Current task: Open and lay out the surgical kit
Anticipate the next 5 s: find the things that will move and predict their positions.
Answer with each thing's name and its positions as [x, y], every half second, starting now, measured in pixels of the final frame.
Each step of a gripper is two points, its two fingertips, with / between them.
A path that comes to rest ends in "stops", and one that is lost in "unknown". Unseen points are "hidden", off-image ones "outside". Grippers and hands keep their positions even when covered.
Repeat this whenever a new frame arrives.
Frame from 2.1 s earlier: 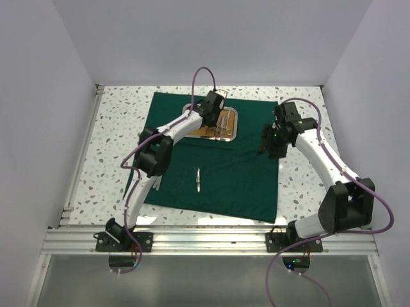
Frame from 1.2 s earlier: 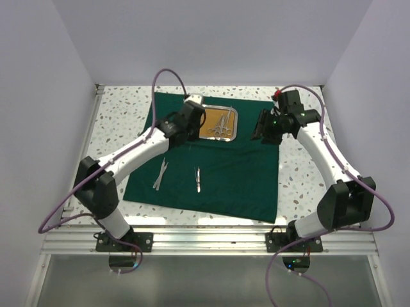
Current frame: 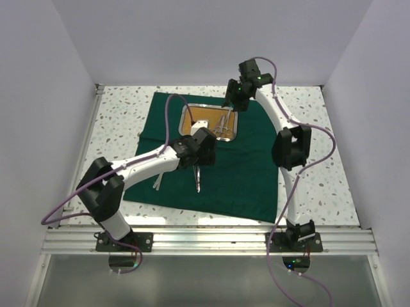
long ring-handled forceps: [227, 123] [224, 123] [220, 122] [223, 119] [237, 119] [251, 179] [249, 195] stops
short ring-handled forceps: [220, 127] [219, 127] [217, 125] [215, 125] [213, 124] [211, 125] [212, 126] [212, 125] [212, 124] [210, 122] [208, 122]
robot's left gripper: [194, 158]/[211, 159] [189, 152]/[206, 154] [182, 156]/[198, 158] [183, 156]/[199, 158] [191, 144]/[207, 146] [203, 122]/[218, 124] [208, 126]/[222, 129] [216, 126]/[216, 126] [212, 123]/[220, 125] [210, 105]/[221, 107] [202, 116]/[211, 117]
robot's right gripper: [223, 107]/[233, 110] [224, 113]/[233, 116] [222, 114]/[223, 114] [223, 113]/[224, 113] [238, 97]/[239, 97] [251, 165]/[251, 165] [240, 177]/[256, 177] [237, 170]/[253, 170] stops

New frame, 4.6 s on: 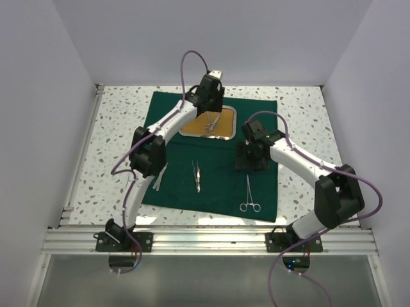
short ring-handled forceps: [209, 122] [208, 123] [209, 123] [209, 123] [208, 129] [217, 146] [241, 195] stops
robot's left gripper: [208, 105]/[219, 107] [203, 116]/[210, 117] [209, 119]/[209, 119] [209, 121]/[209, 121] [206, 113]/[206, 113] [220, 138]/[220, 138] [244, 186]/[244, 186] [246, 192]/[250, 193] [227, 182]/[247, 183] [221, 195]/[238, 198] [217, 202]/[234, 205]
robot's right gripper: [238, 170]/[254, 170] [239, 171]/[254, 170] [237, 169]/[252, 168] [238, 170]/[252, 169] [237, 167]/[252, 166] [243, 163]/[259, 163] [256, 148]/[273, 150] [263, 157]/[281, 159] [257, 158]/[274, 160] [237, 124]/[253, 126] [210, 113]/[224, 115]

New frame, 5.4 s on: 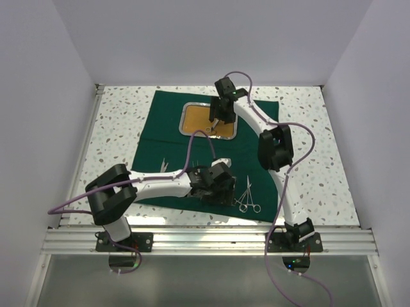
steel surgical scissors: [215, 125] [214, 126] [213, 126] hidden [242, 132] [250, 176] [244, 197] [240, 203] stops
robot's left gripper: [216, 200]/[233, 203] [217, 198]/[234, 202] [218, 194]/[234, 198] [221, 153]/[243, 156] [205, 114]/[229, 115] [171, 111]/[190, 108] [177, 113]/[194, 110] [172, 107]/[188, 103] [160, 101]/[175, 95] [144, 84]/[163, 78] [162, 158]/[182, 157]
robot's right gripper: [212, 122]/[225, 123] [212, 118]/[221, 118] [214, 119]/[216, 119] [224, 123]/[225, 123] [238, 119]/[240, 119] [247, 172]/[250, 172] [244, 191]/[246, 192] [222, 171]/[241, 170] [231, 138]/[250, 140] [236, 125]/[258, 127] [259, 158]/[280, 158]

